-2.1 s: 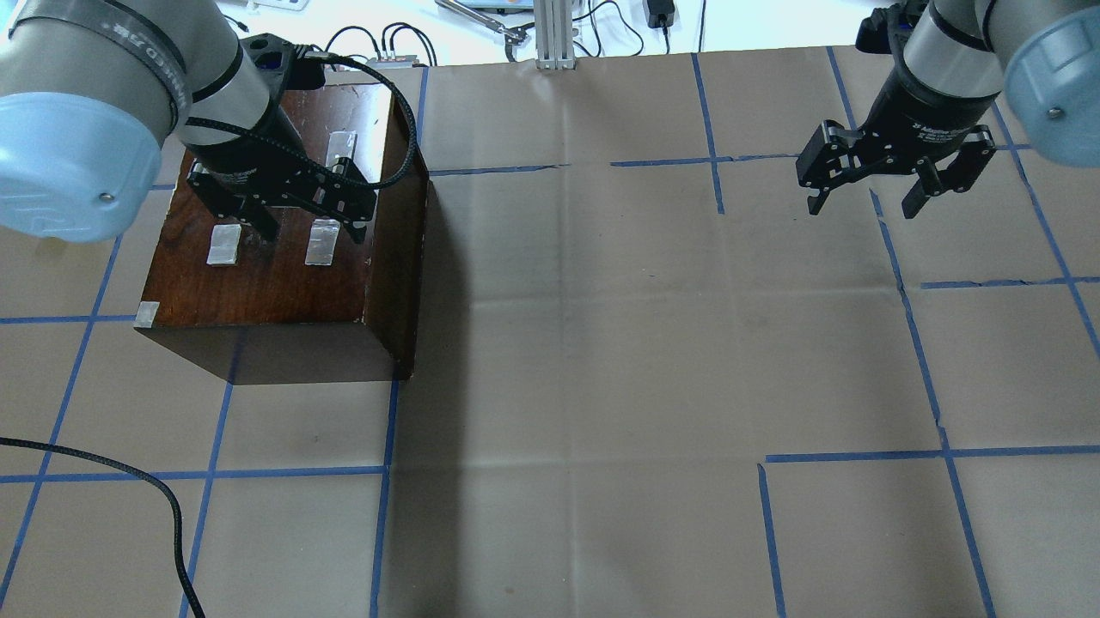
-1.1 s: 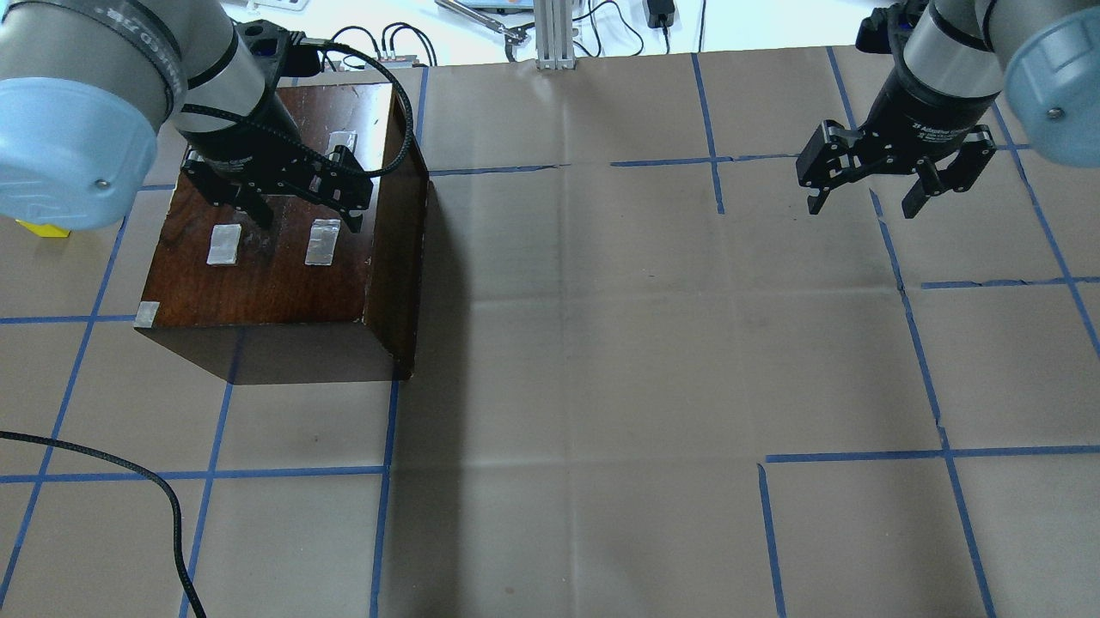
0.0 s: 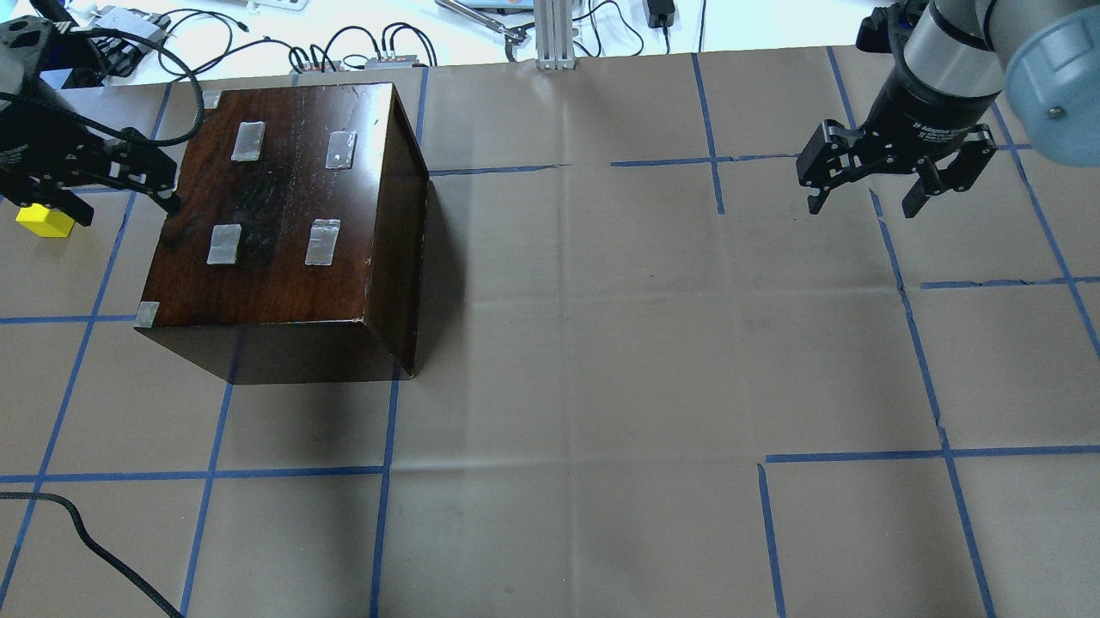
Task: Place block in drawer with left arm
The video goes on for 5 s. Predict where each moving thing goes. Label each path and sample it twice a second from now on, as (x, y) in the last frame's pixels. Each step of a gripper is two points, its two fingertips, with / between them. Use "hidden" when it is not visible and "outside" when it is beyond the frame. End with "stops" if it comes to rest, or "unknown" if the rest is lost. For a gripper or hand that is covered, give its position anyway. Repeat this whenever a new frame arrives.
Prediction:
wooden drawer: (273, 228) (273, 228) (273, 228) (273, 228) (273, 228) (273, 228) (273, 228) (272, 228) (266, 228) (261, 228) (240, 229)
robot's left gripper: (94, 218)/(174, 207) (13, 194)/(84, 181) (40, 195)/(101, 179) (86, 212)/(139, 195) (109, 221)/(158, 204) (128, 228)/(176, 211) (135, 231)/(182, 216) (133, 231)/(180, 216) (126, 227)/(173, 212) (117, 227)/(165, 213) (93, 233)/(141, 222)

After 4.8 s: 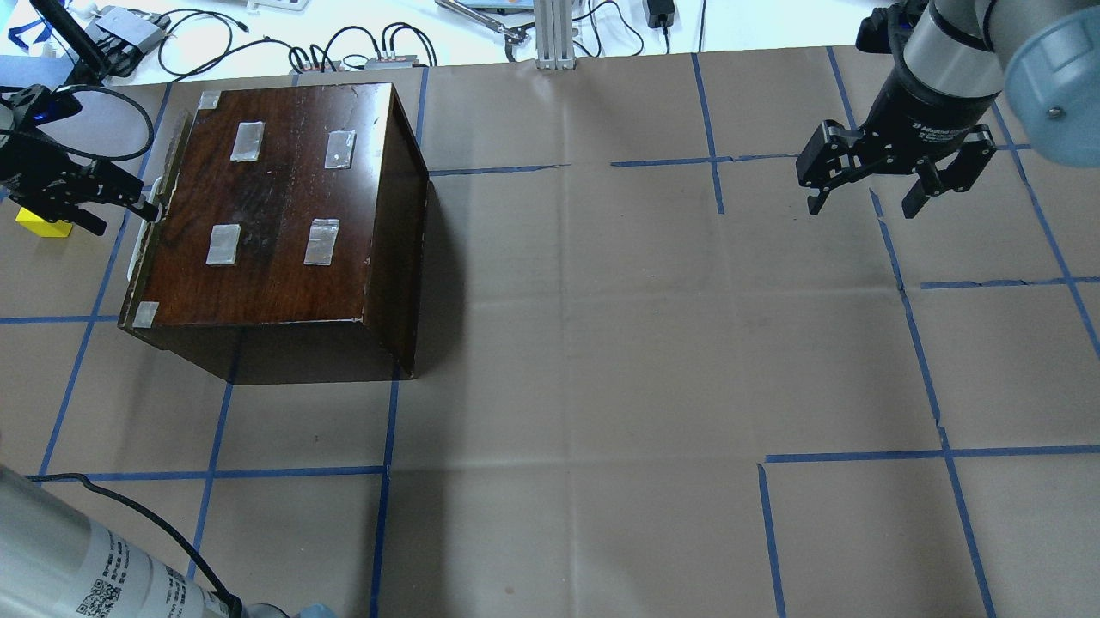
wooden drawer: (253, 228) (227, 230) (213, 230) stops
robot's left gripper: (107, 229)/(155, 217) (78, 238)/(126, 227) (50, 246)/(97, 237) (38, 242)/(85, 233) (36, 241)/(84, 232) (32, 240)/(81, 232) outside/(31, 231) outside outside outside/(3, 190) (9, 191)/(60, 189)

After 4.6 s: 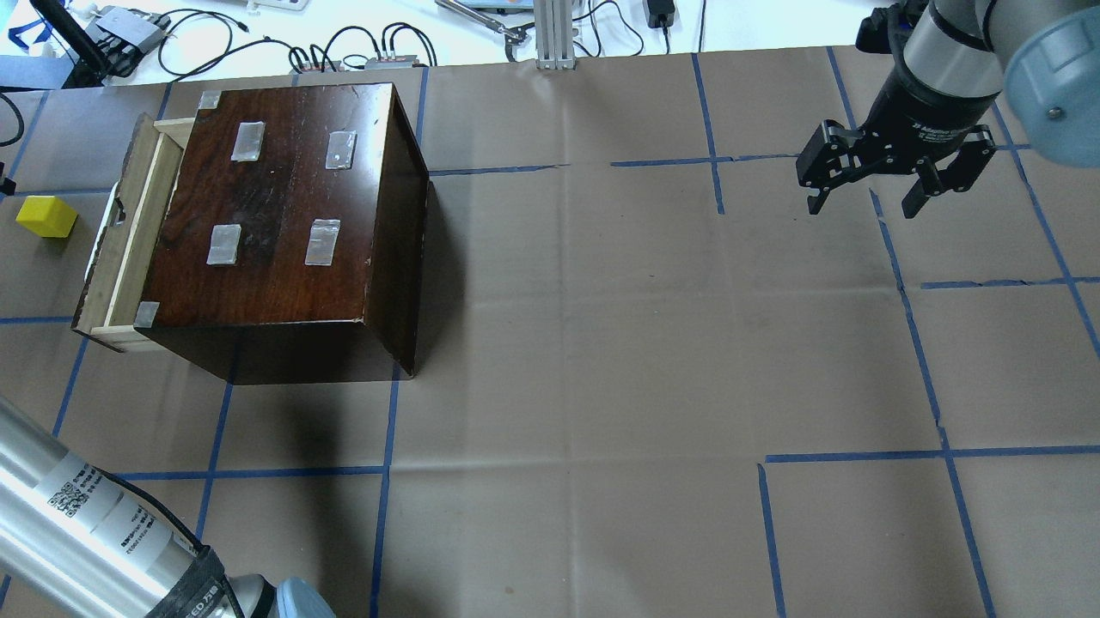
yellow block: (46, 216) (46, 216) (46, 216) (46, 216) (17, 209) hidden hidden (24, 203) (73, 195) (107, 204) (119, 208)
robot's left gripper: outside/(12, 189) (19, 194)/(69, 192) (29, 209)/(77, 208) (35, 213)/(67, 213) outside/(31, 204) outside outside outside/(22, 201) (66, 193)/(106, 188) (100, 205)/(138, 199) (110, 209)/(147, 204)

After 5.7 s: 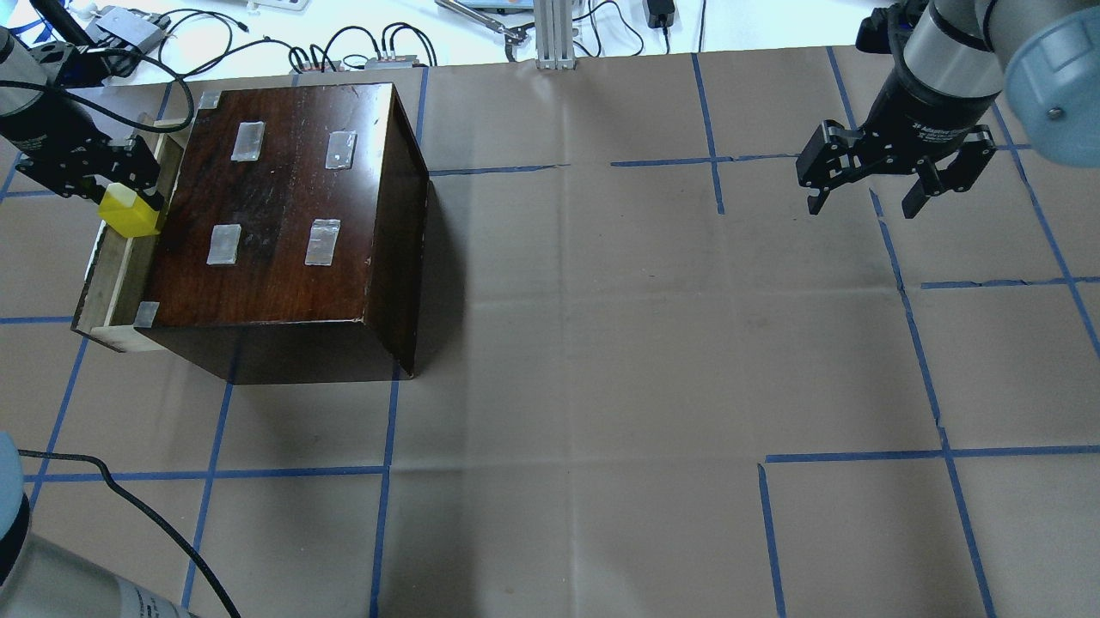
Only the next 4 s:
yellow block: (129, 211) (158, 230) stops
robot's left gripper: (121, 210)/(159, 205) (101, 202)/(167, 194) (72, 182)/(143, 175) (90, 168)/(169, 154) (190, 168)/(272, 148) (274, 213)/(359, 196) (272, 247)/(358, 235) (267, 241)/(353, 232) (266, 240)/(353, 231)

